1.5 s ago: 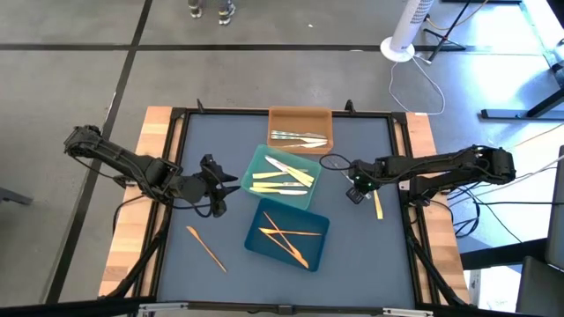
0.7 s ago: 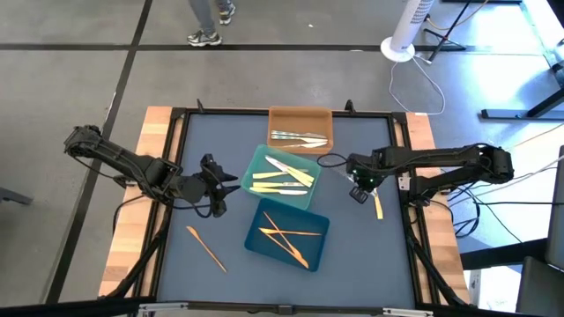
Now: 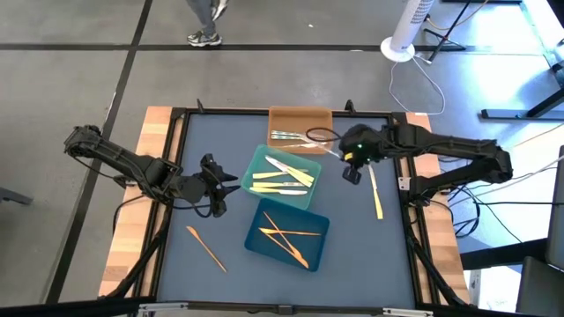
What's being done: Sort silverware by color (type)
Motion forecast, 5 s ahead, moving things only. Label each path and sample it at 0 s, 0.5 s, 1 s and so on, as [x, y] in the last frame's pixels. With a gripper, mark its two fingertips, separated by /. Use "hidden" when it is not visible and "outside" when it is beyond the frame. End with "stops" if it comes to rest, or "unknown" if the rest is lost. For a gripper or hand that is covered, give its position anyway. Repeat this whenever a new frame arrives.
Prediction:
white patterned-handle knife: [340, 157] [318, 140] [295, 123] [297, 128] stops
robot's left gripper: [238, 179]/[240, 186] [238, 179]/[240, 187] [238, 180]/[240, 187] [238, 179]/[240, 187] [238, 179]/[240, 187] [238, 179]/[240, 187] [238, 179]/[240, 187] [238, 179]/[240, 187] [238, 186]/[240, 193] [229, 219]/[233, 221] [202, 260]/[209, 260]
robot's right gripper: [343, 159]/[343, 158] [312, 129]/[312, 128] [310, 127]/[310, 127] [310, 131]/[310, 131] [310, 135]/[310, 134] stops

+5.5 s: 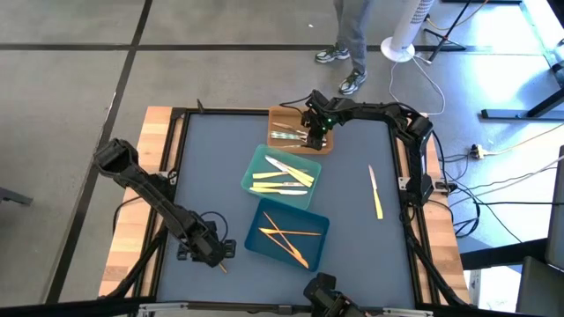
copper knife: [206, 248] [206, 248] [208, 248] [212, 247] [213, 247] [216, 243] [222, 236] [233, 220] [248, 207] [269, 206] [277, 226]
robot's left gripper: [211, 262]/[218, 261] [210, 257]/[217, 257] [210, 257]/[217, 256] [212, 257]/[215, 257] [213, 256]/[214, 256] [215, 254]/[216, 254] [223, 247]/[224, 247] [232, 230]/[233, 230] [248, 212]/[249, 213] [270, 207]/[270, 208] [278, 224]/[278, 225]
robot's right gripper: [309, 138]/[310, 134] [309, 138]/[310, 134] [309, 138]/[310, 134] [309, 138]/[310, 134] [309, 138]/[310, 134] [309, 138]/[310, 134] [309, 138]/[310, 134] [309, 138]/[310, 133] [309, 138]/[310, 133] [309, 131]/[311, 127] [315, 125]/[317, 121]

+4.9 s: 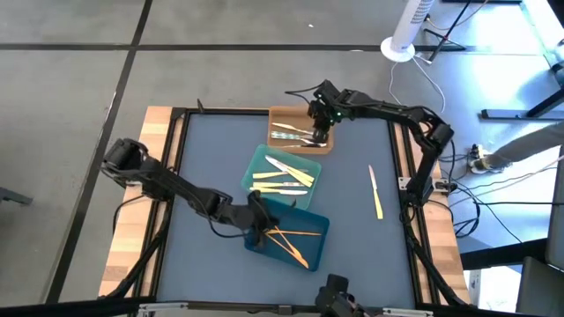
copper knife: [278, 225] [276, 229] [278, 229] [286, 221] [292, 225] stops
robot's left gripper: [278, 221]/[279, 222] [277, 229]/[277, 230] [276, 230]/[276, 231] [284, 221]/[284, 222] [292, 222]/[292, 224] [283, 231]/[283, 232] [280, 230]/[280, 232] [280, 229]/[280, 230] [281, 227]/[281, 229] [283, 221]/[282, 227] [283, 220]/[282, 226]
robot's right gripper: [314, 126]/[315, 122] [319, 124]/[320, 118] [312, 145]/[312, 139] [321, 172]/[320, 165] [340, 174]/[338, 166] [345, 175]/[344, 167] [360, 166]/[361, 160] [368, 170]/[372, 166] [375, 184]/[380, 180] [376, 189]/[381, 186] [375, 189]/[379, 186]

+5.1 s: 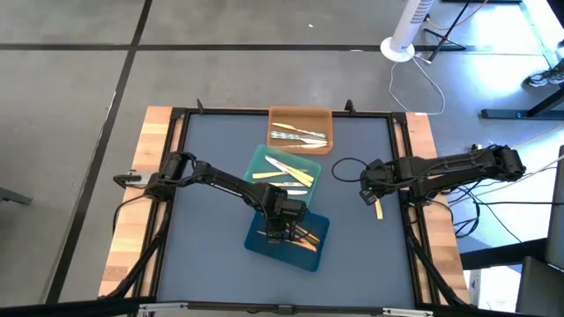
robot's left gripper: [283, 220]/[282, 226] [287, 219]/[286, 225] [289, 211]/[288, 217] [277, 192]/[276, 199] [266, 198]/[266, 206] [266, 208]/[265, 215] [268, 209]/[267, 216] [268, 209]/[267, 216] [263, 205]/[262, 212] [244, 182]/[243, 190] [232, 168]/[232, 175]

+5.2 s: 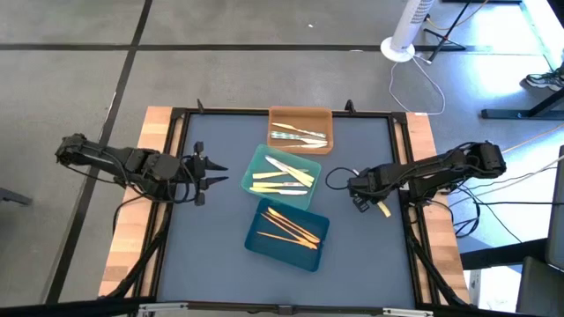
yellow-handled knife: [372, 193] [365, 194] [339, 193] [313, 193] [295, 187] [286, 183] [285, 187] stops
robot's right gripper: [374, 197]/[374, 196] [366, 195]/[367, 195] [353, 187]/[353, 187] [330, 178]/[330, 178] [322, 175]/[322, 175] [322, 175]/[322, 175] [322, 176]/[322, 176] [334, 177]/[334, 177] [363, 157]/[363, 157] [361, 168]/[361, 168] [365, 168]/[365, 168]

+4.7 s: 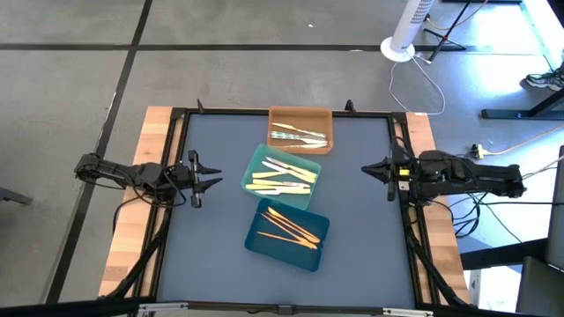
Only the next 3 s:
robot's right gripper: [361, 169]/[361, 169] [365, 167]/[365, 167] [356, 174]/[356, 174] [355, 175]/[355, 175] [354, 180]/[354, 180] stops

